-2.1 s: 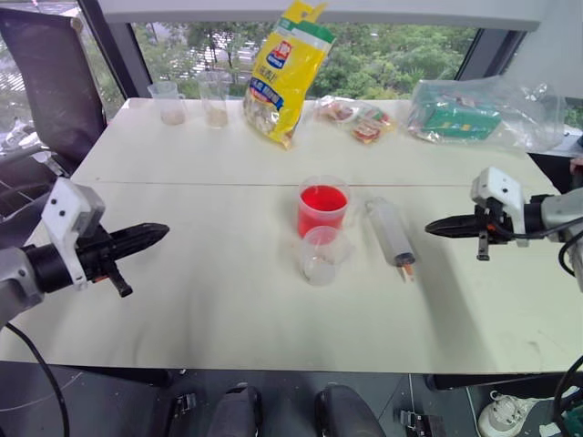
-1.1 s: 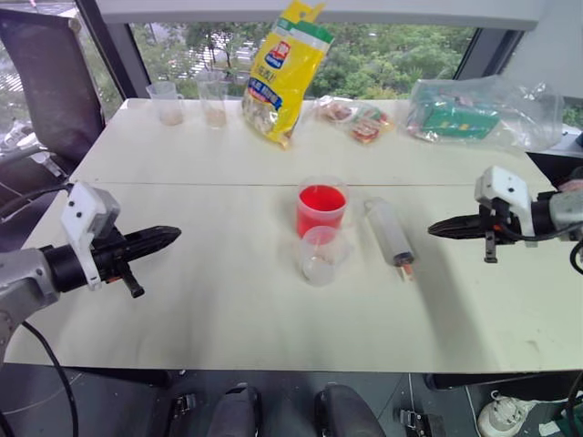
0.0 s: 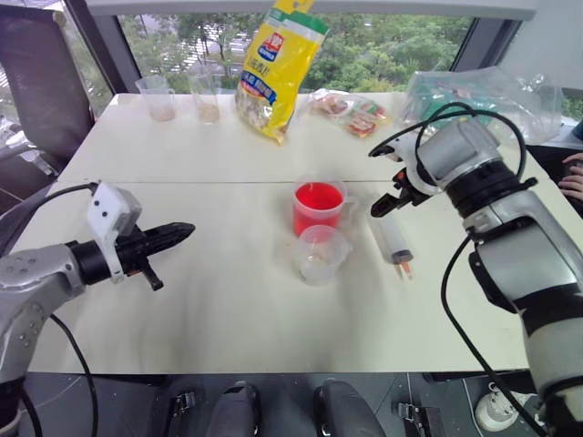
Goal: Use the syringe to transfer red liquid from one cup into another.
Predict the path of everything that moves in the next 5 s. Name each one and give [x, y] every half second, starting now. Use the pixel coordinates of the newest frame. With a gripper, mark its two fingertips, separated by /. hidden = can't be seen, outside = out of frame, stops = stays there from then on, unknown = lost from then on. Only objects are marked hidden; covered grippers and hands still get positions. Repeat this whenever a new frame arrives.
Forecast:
clear plastic syringe: [388, 232] [385, 231] [386, 231] [391, 215] [395, 141] [339, 113] [313, 158] [313, 164] [313, 168] stops
left gripper: [195, 228]/[192, 225] [195, 231]/[193, 229] [193, 229]/[190, 227] [193, 221]/[190, 219] [192, 200]/[189, 197] [203, 167]/[199, 164] [231, 159]/[224, 152] [273, 164]/[254, 137] [303, 161]/[283, 131] [312, 166]/[296, 137] [316, 161]/[305, 139]
right gripper: [372, 215]/[398, 194] [367, 222]/[399, 205] [363, 227]/[395, 212] [372, 213]/[398, 201] [376, 141]/[403, 132] [317, 112]/[349, 98] [294, 161]/[319, 143] [295, 167]/[318, 149] [296, 171]/[317, 154] [295, 176]/[315, 157] [293, 176]/[314, 157]

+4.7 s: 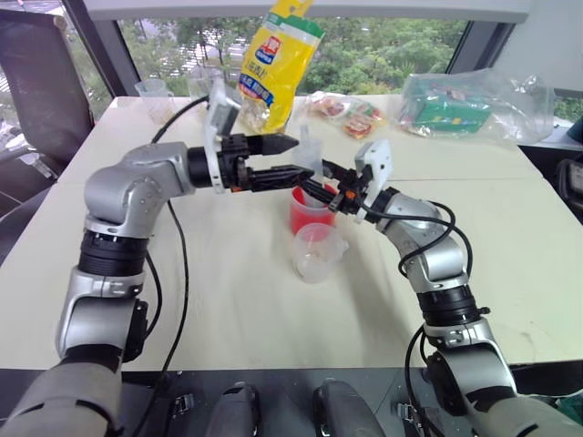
clear plastic syringe: [310, 170] [309, 170] [309, 169] [310, 162] [312, 160] [313, 160] [314, 160] [311, 154] [308, 148] [312, 141] [319, 176]
left gripper: [314, 172]/[300, 143] [318, 153]/[308, 137] [322, 135]/[317, 130] [324, 125]/[319, 121] [326, 123]/[321, 119] [328, 124]/[322, 119] [329, 119]/[323, 116] [308, 127]/[298, 114] [287, 134]/[273, 111] [276, 137]/[259, 110] [292, 128]/[275, 101]
right gripper: [294, 178]/[314, 158] [292, 174]/[314, 156] [291, 171]/[313, 154] [292, 164]/[316, 147] [294, 162]/[318, 146] [295, 163]/[319, 147] [296, 168]/[320, 151] [293, 163]/[317, 146] [290, 159]/[313, 141] [293, 155]/[317, 136] [299, 188]/[323, 168]

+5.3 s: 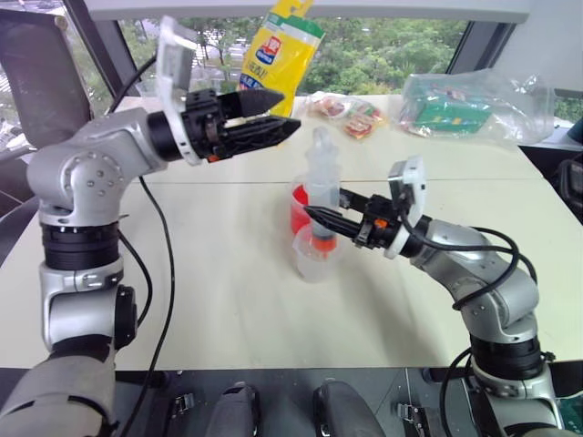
clear plastic syringe: [322, 197] [323, 196] [323, 196] [319, 202] [317, 207] [318, 193] [321, 160] [339, 157] [382, 194] [403, 216] [406, 224]
left gripper: [302, 123]/[284, 96] [316, 135]/[308, 117] [322, 142]/[320, 133] [318, 153]/[316, 144] [316, 162]/[315, 153] [303, 159]/[299, 147] [270, 155]/[257, 132] [258, 162]/[241, 135] [262, 182]/[245, 154] [261, 202]/[242, 174] [251, 218]/[232, 190]
right gripper: [303, 208]/[326, 188] [304, 207]/[327, 187] [303, 207]/[326, 187] [299, 210]/[322, 190] [298, 211]/[320, 191] [297, 197]/[322, 176] [298, 166]/[326, 144] [317, 161]/[345, 140] [363, 191]/[387, 175] [384, 210]/[407, 195] [387, 218]/[411, 201]

